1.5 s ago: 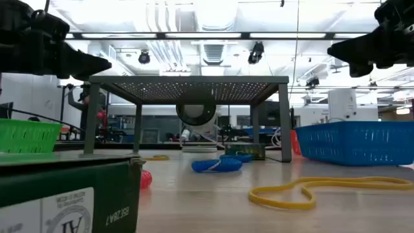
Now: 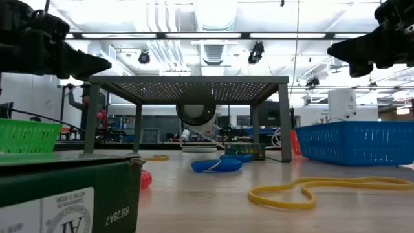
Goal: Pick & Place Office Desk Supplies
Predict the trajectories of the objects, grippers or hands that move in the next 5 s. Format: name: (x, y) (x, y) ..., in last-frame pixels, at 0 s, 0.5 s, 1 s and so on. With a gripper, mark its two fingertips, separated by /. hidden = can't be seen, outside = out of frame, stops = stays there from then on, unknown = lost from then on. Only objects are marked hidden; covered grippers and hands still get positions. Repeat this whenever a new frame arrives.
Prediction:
robot's right gripper: (331, 49)/(328, 51) (331, 49)/(328, 51) (331, 49)/(328, 51) (331, 49)/(328, 51) (331, 48)/(328, 51) (331, 48)/(328, 51) (331, 45)/(328, 48) (330, 28)/(327, 30) (343, 51)/(339, 52) (365, 49)/(363, 52) outside

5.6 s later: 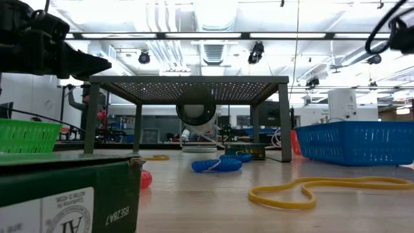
tan rubber band: hidden hidden hidden hidden hidden hidden hidden hidden (406, 88) (385, 78) (343, 61)
robot's right gripper: outside outside outside outside outside outside outside outside outside (376, 48)/(376, 48) (343, 26)/(343, 26)

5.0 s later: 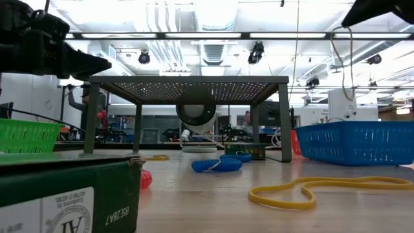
tan rubber band: (343, 61) (338, 68) (327, 79) (322, 95) (321, 110) (326, 123) hidden hidden hidden hidden hidden
robot's right gripper: (343, 26)/(343, 26) (336, 38)/(336, 38) (326, 48)/(326, 48) (321, 71)/(321, 71) (320, 97)/(320, 97) (324, 122)/(324, 122) (329, 137)/(329, 137) (330, 143)/(330, 143) (327, 140)/(329, 140) (324, 140)/(330, 140) (308, 115)/(314, 117)

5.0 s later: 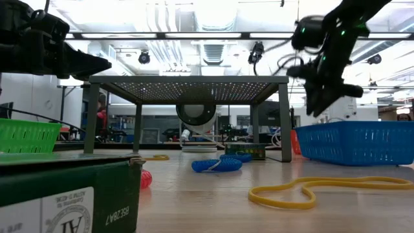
robot's right gripper: (308, 115)/(314, 117) (304, 75)/(308, 80) (301, 52)/(303, 58) (329, 55)/(329, 63) (363, 21)/(360, 32) outside outside outside outside outside outside

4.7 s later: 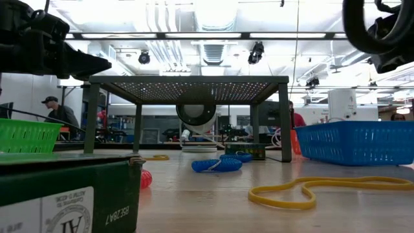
tan rubber band: hidden hidden hidden hidden hidden (402, 116) (393, 82) (368, 58) (336, 62) (320, 78) (322, 94)
robot's right gripper: outside outside outside outside outside outside (383, 26)/(383, 26) (361, 20)/(361, 20) (335, 31)/(335, 31) (323, 50)/(324, 50) (320, 66)/(320, 66)

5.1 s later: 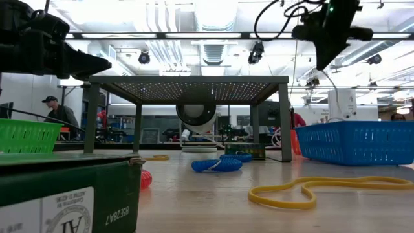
tan rubber band: (323, 97) (323, 115) hidden hidden hidden hidden hidden hidden hidden hidden hidden
robot's right gripper: (319, 70)/(320, 70) (321, 101)/(321, 101) (324, 122)/(324, 122) (328, 133)/(328, 133) (326, 133)/(326, 133) (325, 133)/(328, 133) (321, 132)/(325, 132) (316, 124)/(320, 125) (296, 69)/(300, 71) (294, 15)/(294, 18) (302, 55)/(300, 58)

